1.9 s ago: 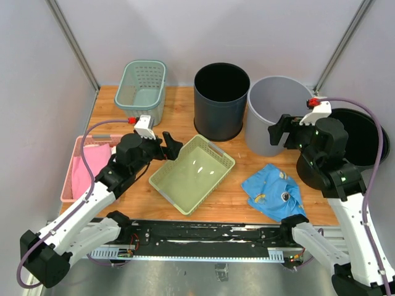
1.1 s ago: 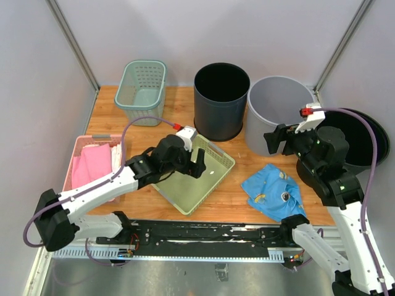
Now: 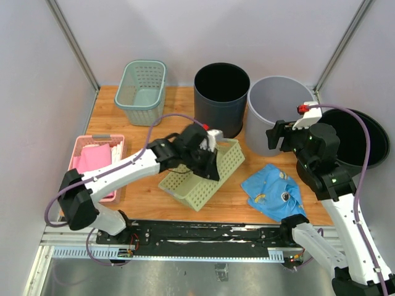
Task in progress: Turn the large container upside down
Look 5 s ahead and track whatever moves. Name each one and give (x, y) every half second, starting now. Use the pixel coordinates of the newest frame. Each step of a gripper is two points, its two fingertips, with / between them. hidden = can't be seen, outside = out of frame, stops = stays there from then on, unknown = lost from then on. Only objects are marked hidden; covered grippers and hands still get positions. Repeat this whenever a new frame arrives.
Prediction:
light green perforated tray: (201, 173) (217, 182) (218, 191) (214, 189) (211, 186) (210, 181) (209, 177) (207, 177) (207, 177) (206, 178) (203, 181)
robot's left gripper: (219, 179)/(219, 179) (224, 180)/(224, 180) (220, 179)/(220, 179) (206, 180)/(207, 166) (199, 179)/(199, 163) (197, 163)/(203, 153) (184, 157)/(199, 153) (168, 142)/(188, 142) (171, 184)/(191, 183) (174, 190)/(191, 184) (167, 181)/(183, 174)
robot's right gripper: (268, 130)/(288, 128) (271, 133)/(291, 131) (275, 142)/(296, 140) (271, 145)/(291, 144) (263, 157)/(283, 151) (259, 163)/(278, 157) (250, 171)/(267, 165) (239, 168)/(255, 162) (229, 157)/(246, 151) (228, 167)/(244, 163) (224, 185)/(238, 181)

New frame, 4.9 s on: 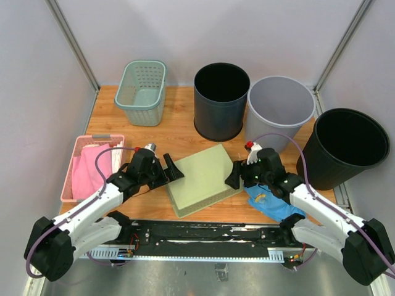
teal perforated basket: (141, 93) (141, 93) (141, 93) (144, 94) (151, 93) (163, 101) (164, 108) (163, 110) stops
robot's left gripper: (167, 182)/(183, 175) (162, 162)/(181, 156) (151, 98)/(174, 97) (153, 96)/(168, 97) (167, 96)/(169, 96) (159, 99)/(160, 98) (145, 113)/(158, 103) (138, 92)/(159, 89) (139, 93)/(156, 91) (144, 93)/(150, 92) (138, 93)/(143, 91)
robot's right gripper: (225, 181)/(239, 177) (227, 195)/(241, 192) (243, 169)/(263, 167) (244, 169)/(263, 168) (242, 164)/(261, 164) (239, 161)/(258, 160) (239, 161)/(258, 160) (237, 162)/(256, 160) (238, 163)/(257, 161) stops

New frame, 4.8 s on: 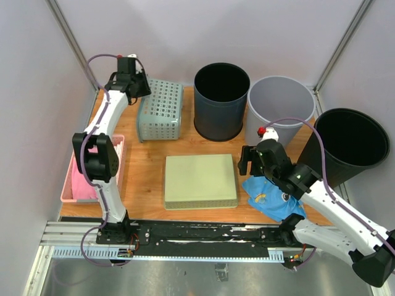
teal perforated basket: (159, 110) (161, 110) (165, 111) (169, 113) (172, 114) (157, 111) (143, 107) (131, 104) stops
robot's left gripper: (143, 92)/(149, 91) (136, 102)/(140, 99) (129, 114)/(141, 102) (136, 84)/(157, 78) (170, 104)/(192, 106) (159, 104)/(177, 105) (131, 93)/(150, 91) (174, 65)/(200, 69) (210, 78)/(229, 92) (223, 94)/(236, 110) (226, 103)/(232, 109)
robot's right gripper: (239, 164)/(258, 163) (241, 164)/(259, 163) (243, 165)/(262, 164) (245, 165)/(265, 165) (246, 165)/(265, 165) (247, 165)/(266, 165) (248, 166)/(268, 166) (251, 164)/(270, 165) (255, 163)/(274, 164) stops

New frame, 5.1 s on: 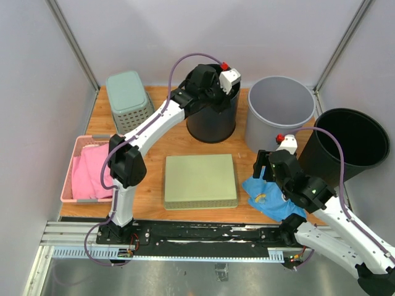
dark blue bin: (212, 103) (206, 105) (201, 103) (197, 100) (198, 100) (201, 101) (202, 100) (202, 100) (201, 101) (204, 104) (232, 104)
light grey bin: (278, 115) (278, 115) (278, 115) (278, 115) (278, 115) (281, 111) (289, 101) (297, 90) stops
robot's left gripper: (229, 104)/(231, 106) (228, 101)/(228, 101) (205, 81)/(205, 81) (188, 80)/(189, 80) (181, 100)/(189, 98) (173, 108)/(184, 106) (162, 102)/(177, 100) (160, 110)/(175, 106) (163, 112)/(178, 109) (170, 119)/(184, 117) (161, 111)/(176, 108)
robot's right gripper: (255, 165)/(275, 166) (256, 165)/(275, 166) (258, 166)/(277, 167) (259, 168)/(279, 169) (247, 155)/(266, 157) (232, 132)/(247, 134) (252, 101)/(271, 103) (228, 79)/(243, 80) (218, 86)/(228, 88) (226, 94)/(226, 94) (235, 85)/(236, 85)

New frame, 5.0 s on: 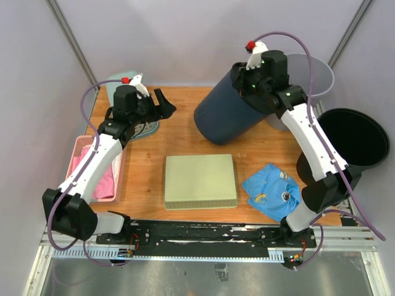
teal perforated basket: (131, 105) (131, 105) (131, 105) (128, 105) (122, 105) (118, 105) stops
dark blue bin: (235, 104) (226, 106) (214, 107) (199, 103) (180, 97) (165, 92) stops
light grey bin: (297, 90) (297, 90) (297, 90) (297, 90) (297, 90) (297, 90) (293, 93) (288, 96) (268, 100) (243, 105) (229, 113)
robot's left gripper: (159, 111)/(175, 107) (140, 115)/(157, 108) (147, 120)/(165, 118) (153, 144)/(171, 144) (147, 138)/(166, 138) (165, 141)/(182, 145) (165, 140)/(183, 144) (164, 140)/(182, 144) (162, 139)/(181, 140) (172, 137)/(188, 136) (174, 135)/(189, 133)
robot's right gripper: (233, 84)/(234, 84) (184, 103)/(189, 99) (241, 94)/(257, 92) (235, 113)/(246, 119) (208, 92)/(219, 95) (252, 68)/(271, 66) (261, 87)/(279, 81) (264, 87)/(265, 86) (250, 80)/(251, 80) (242, 89)/(243, 89) (248, 94)/(249, 94)

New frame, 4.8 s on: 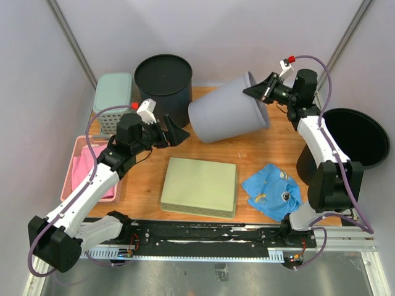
light green perforated tray: (199, 187) (199, 187) (199, 187) (199, 187) (199, 187) (199, 187) (199, 187) (199, 187) (194, 192) (185, 199) (183, 200)
light grey bin: (230, 109) (228, 121) (228, 123) (229, 123) (235, 120) (240, 118) (242, 114) (244, 118) (252, 138) (258, 154) (256, 156)
large black bin: (343, 147) (343, 147) (343, 147) (343, 147) (343, 147) (343, 147) (343, 148) (341, 153) (343, 154) stops
robot's left gripper: (173, 135)/(189, 133) (174, 135)/(190, 132) (178, 132)/(193, 129) (191, 135)/(205, 133) (200, 132)/(212, 131) (209, 117)/(220, 116) (217, 96)/(229, 95) (226, 90)/(236, 89) (250, 96)/(258, 97) (254, 105)/(262, 105) (246, 101)/(256, 105)
robot's right gripper: (245, 91)/(245, 91) (254, 107)/(257, 110) (255, 113)/(262, 117) (256, 115)/(264, 118) (257, 116)/(265, 119) (261, 111)/(269, 115) (266, 102)/(274, 108) (268, 98)/(277, 106) (267, 114)/(280, 122) (269, 117)/(283, 123) (275, 100)/(291, 102)

